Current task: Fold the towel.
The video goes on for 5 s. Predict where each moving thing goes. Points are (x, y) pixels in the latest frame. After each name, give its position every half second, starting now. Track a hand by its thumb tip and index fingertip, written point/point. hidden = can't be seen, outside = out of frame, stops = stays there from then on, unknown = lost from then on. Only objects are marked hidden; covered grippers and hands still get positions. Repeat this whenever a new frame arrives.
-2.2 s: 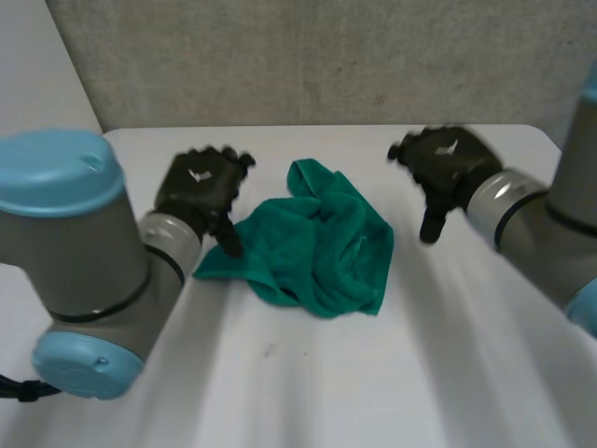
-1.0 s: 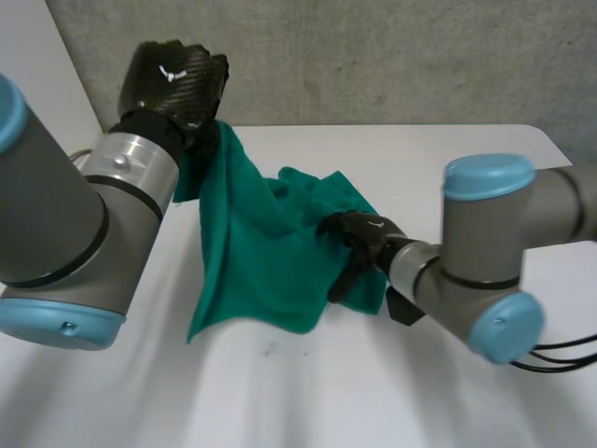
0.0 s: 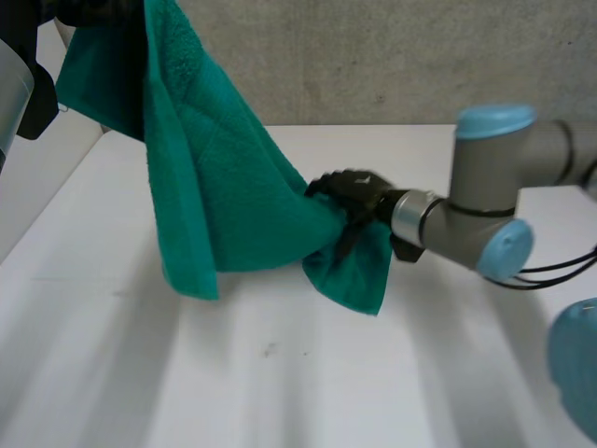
green towel: (224, 173) (280, 180) (301, 217) (314, 262) (326, 306) (312, 280) (298, 254) (288, 239) (284, 239) (286, 234) (296, 225)
left hand: (123, 17)/(138, 6) (150, 105)/(160, 89) (168, 172)/(181, 144) (184, 234)/(201, 191) (200, 297)/(222, 239) (187, 300)/(206, 251) (175, 303)/(190, 263) (165, 297)/(179, 261) (156, 280)/(170, 242) (142, 260)/(151, 238) (140, 221)/(149, 205)
right hand: (341, 254)/(308, 193) (399, 176)/(379, 145) (402, 193)/(378, 161) (392, 234)/(359, 192) (382, 275)/(340, 224) (401, 279)/(365, 233) (420, 283)/(391, 241) (429, 290)/(404, 249) (426, 293)/(398, 248) (429, 266)/(399, 216) (428, 272)/(398, 217)

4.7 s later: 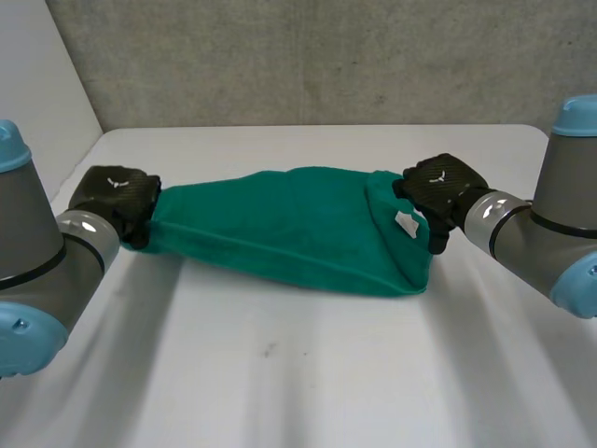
green towel: (294, 229) (297, 223) (296, 223) (295, 223) (294, 222) (293, 221) (292, 220) (290, 218) (285, 209) (309, 243) (307, 131)
left hand: (139, 245)/(147, 229) (141, 205)/(149, 189) (139, 203)/(146, 186) (137, 202)/(145, 185) (134, 196)/(143, 179) (134, 194)/(142, 177) (133, 194)/(142, 177) (133, 195)/(142, 178) (132, 199)/(140, 182) (133, 250)/(142, 233) (82, 126)/(92, 109)
right hand: (436, 251)/(397, 191) (424, 287)/(398, 234) (420, 270)/(401, 230) (426, 258)/(406, 233) (432, 277)/(401, 230) (426, 275)/(400, 234) (423, 269)/(400, 231) (415, 254)/(398, 226) (437, 197)/(423, 179) (488, 256)/(467, 235) (531, 132)/(514, 111)

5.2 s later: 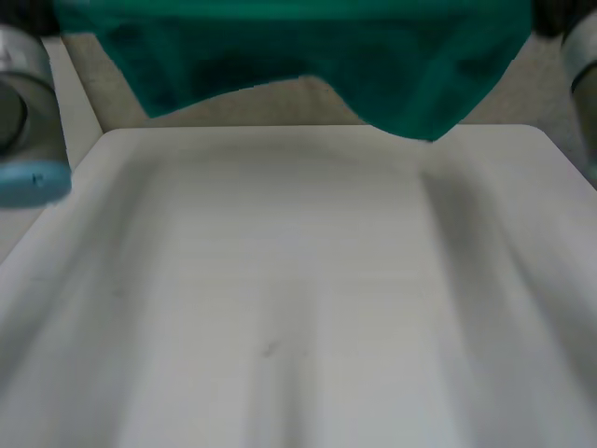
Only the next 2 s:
green towel: (298, 47) (306, 151) (314, 255) (312, 244) (307, 220)
left hand: (49, 30)/(58, 13) (85, 141)/(95, 124) (121, 252)/(132, 235) (132, 234)/(140, 215) (130, 251)/(137, 229)
right hand: (547, 33)/(534, 14) (525, 152)/(506, 131) (503, 272)/(479, 247) (491, 246)/(468, 221) (485, 260)/(461, 227)

